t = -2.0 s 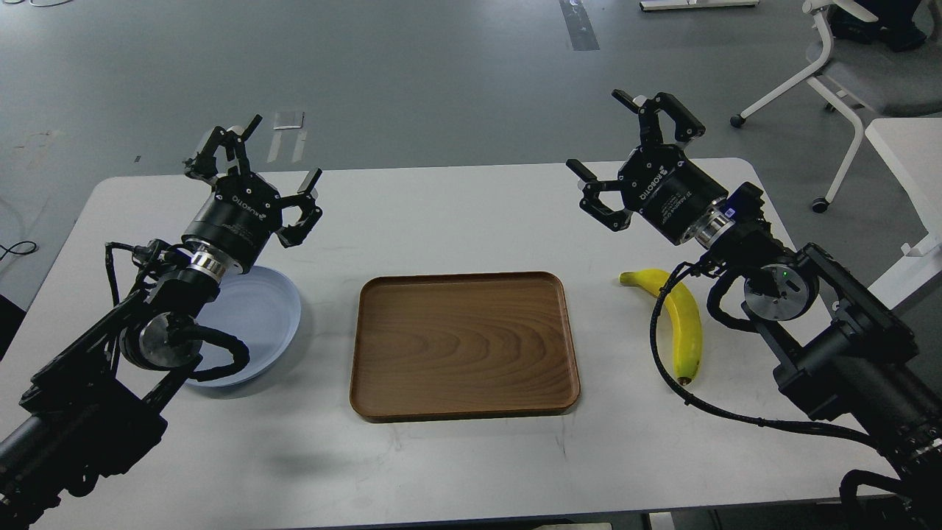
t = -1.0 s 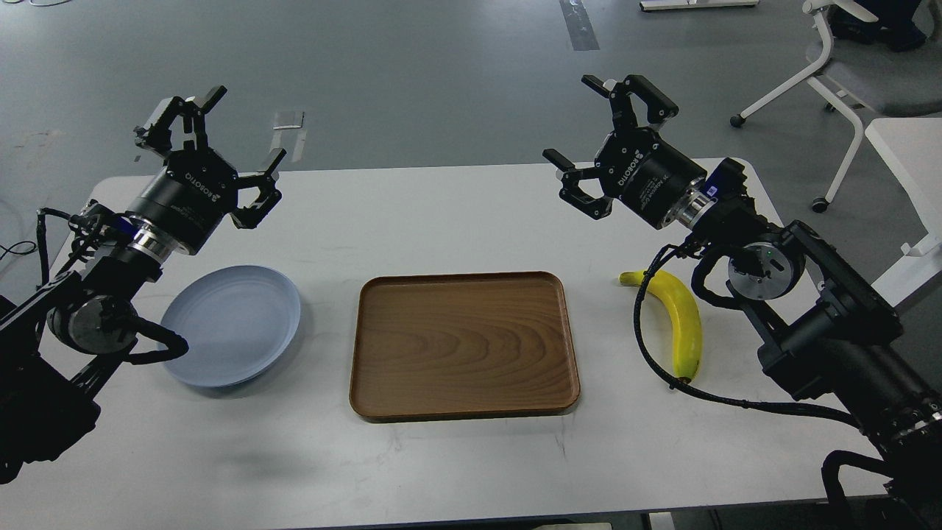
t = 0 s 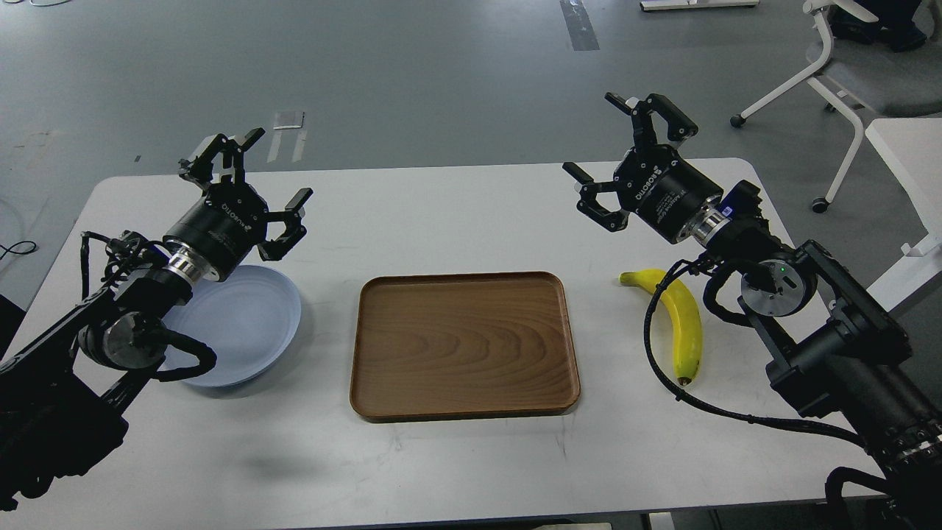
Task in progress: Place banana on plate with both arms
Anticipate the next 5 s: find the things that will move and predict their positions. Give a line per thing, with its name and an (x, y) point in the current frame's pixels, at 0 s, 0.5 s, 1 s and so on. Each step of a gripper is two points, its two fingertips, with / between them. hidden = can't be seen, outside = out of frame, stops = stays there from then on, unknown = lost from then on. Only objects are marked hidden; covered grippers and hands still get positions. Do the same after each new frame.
light blue plate: (230, 325) (230, 325) (230, 325) (230, 325) (230, 325) (230, 325) (230, 325) (230, 325) (232, 315) (280, 286) (362, 305)
robot's left gripper: (256, 134)/(303, 188) (229, 114)/(259, 168) (220, 228)/(173, 230) (177, 292)/(122, 290) (192, 302)/(139, 303) (196, 315)/(158, 316) (182, 315)/(144, 317) (170, 316)/(164, 316) (166, 309)/(166, 309) (217, 260)/(217, 260) (339, 270)/(339, 270)
robot's right gripper: (611, 98)/(569, 162) (638, 87)/(587, 148) (645, 96)/(593, 155) (649, 103)/(597, 161) (651, 111)/(600, 168) (650, 112)/(599, 169) (651, 118)/(600, 175) (651, 123)/(601, 179) (652, 122)/(602, 179) (662, 118)/(610, 174) (668, 119)/(616, 175)

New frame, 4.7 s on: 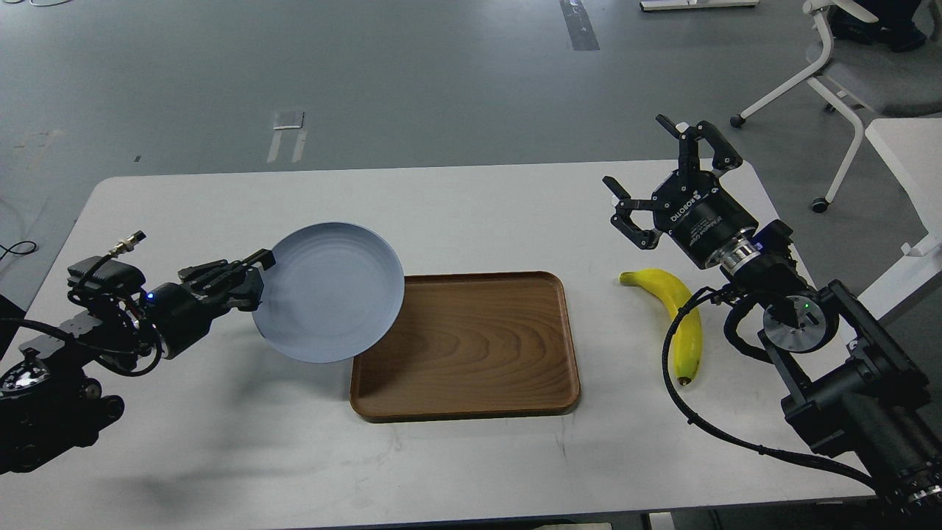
light blue plate: (328, 292) (387, 316) (444, 338) (451, 337) stops
yellow banana: (676, 315) (676, 315) (676, 315) (676, 315) (676, 315) (676, 315) (676, 315) (665, 301) (594, 278) (490, 285) (458, 307)
robot's left gripper: (264, 257)/(264, 257) (368, 274)/(368, 274) (401, 293)/(401, 293) (432, 302)/(394, 281) (375, 97)/(348, 129) (280, 60)/(298, 124) (264, 38)/(290, 102) (258, 55)/(284, 116) (261, 61)/(286, 122) (257, 61)/(282, 121) (255, 68)/(280, 127)
robot's right gripper: (662, 120)/(611, 176) (676, 124)/(624, 179) (684, 125)/(632, 180) (687, 127)/(636, 182) (692, 152)/(681, 206) (664, 297)/(710, 280) (665, 313)/(706, 302) (680, 313)/(684, 312) (591, 262)/(591, 262) (486, 287)/(486, 287) (441, 326)/(476, 289)

